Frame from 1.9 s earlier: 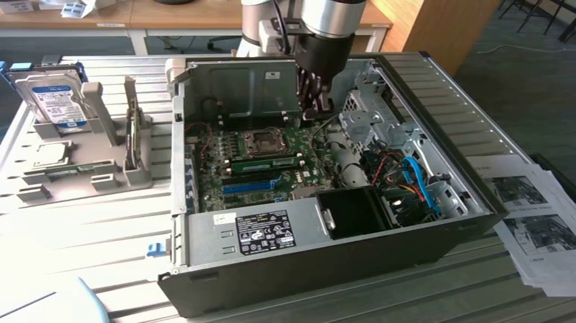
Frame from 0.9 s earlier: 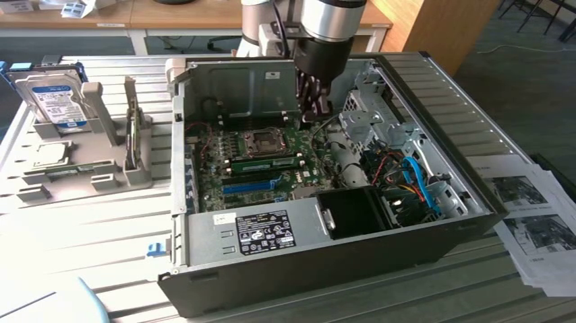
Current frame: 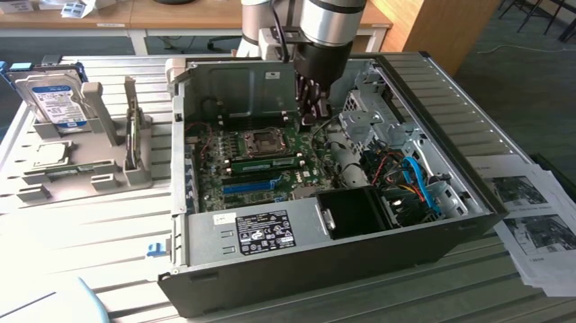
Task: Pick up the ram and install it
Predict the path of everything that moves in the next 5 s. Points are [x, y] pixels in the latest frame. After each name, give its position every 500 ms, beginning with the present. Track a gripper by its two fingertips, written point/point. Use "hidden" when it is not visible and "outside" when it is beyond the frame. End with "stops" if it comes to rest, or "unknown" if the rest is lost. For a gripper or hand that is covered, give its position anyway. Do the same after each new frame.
black robot gripper: [301, 132]/[300, 129] [301, 133]/[300, 130] [300, 135]/[299, 132] [300, 137]/[299, 134] [299, 138]/[298, 135] [299, 139]/[298, 137] [298, 141]/[298, 138] stops

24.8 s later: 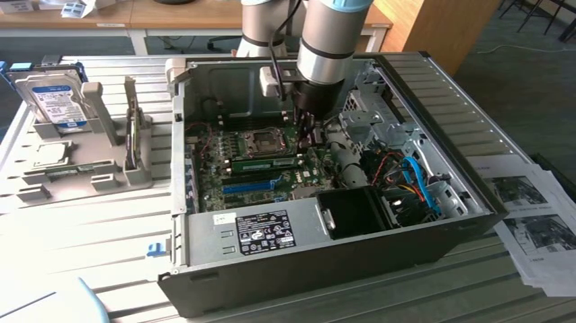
black robot gripper: [297, 155]/[296, 153] [297, 155]/[296, 153] [296, 155]/[295, 153] [293, 155]/[292, 153] [289, 155]/[289, 153] [284, 156]/[283, 153] [279, 156]/[278, 154] [274, 157]/[273, 154] [268, 157]/[267, 154] [262, 158]/[261, 155] [258, 158]/[257, 155]

